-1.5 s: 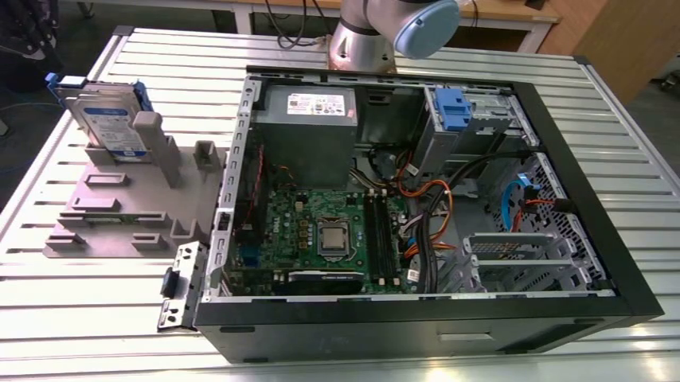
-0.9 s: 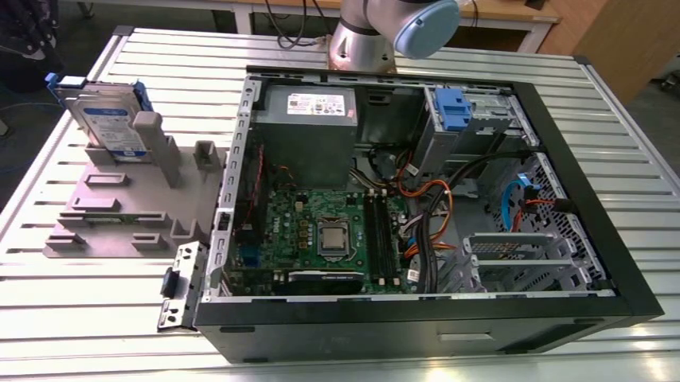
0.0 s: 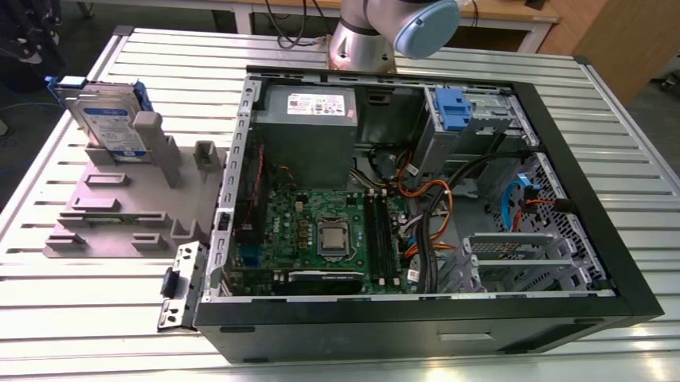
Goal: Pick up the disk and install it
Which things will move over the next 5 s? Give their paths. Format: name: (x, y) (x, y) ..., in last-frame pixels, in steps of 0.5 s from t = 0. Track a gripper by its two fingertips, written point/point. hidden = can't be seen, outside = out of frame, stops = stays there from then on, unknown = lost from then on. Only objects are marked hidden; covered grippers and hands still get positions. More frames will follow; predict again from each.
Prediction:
gripper: (57, 65)/(51, 73) (59, 63)/(49, 74) (60, 61)/(47, 76) (62, 61)/(46, 79) (62, 65)/(49, 83) (64, 66)/(51, 84) (68, 65)/(55, 83) (72, 66)/(59, 84) (72, 69)/(60, 87) stops

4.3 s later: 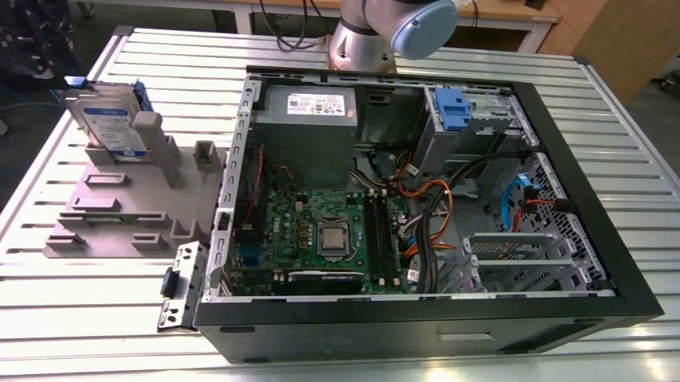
gripper: (73, 69)/(61, 87) (76, 68)/(62, 89) (78, 69)/(65, 90) (78, 74)/(65, 95) (78, 79)/(66, 100) (80, 83)/(68, 104) (82, 86)/(70, 107) (84, 88)/(72, 109) (85, 89)/(73, 110) stops

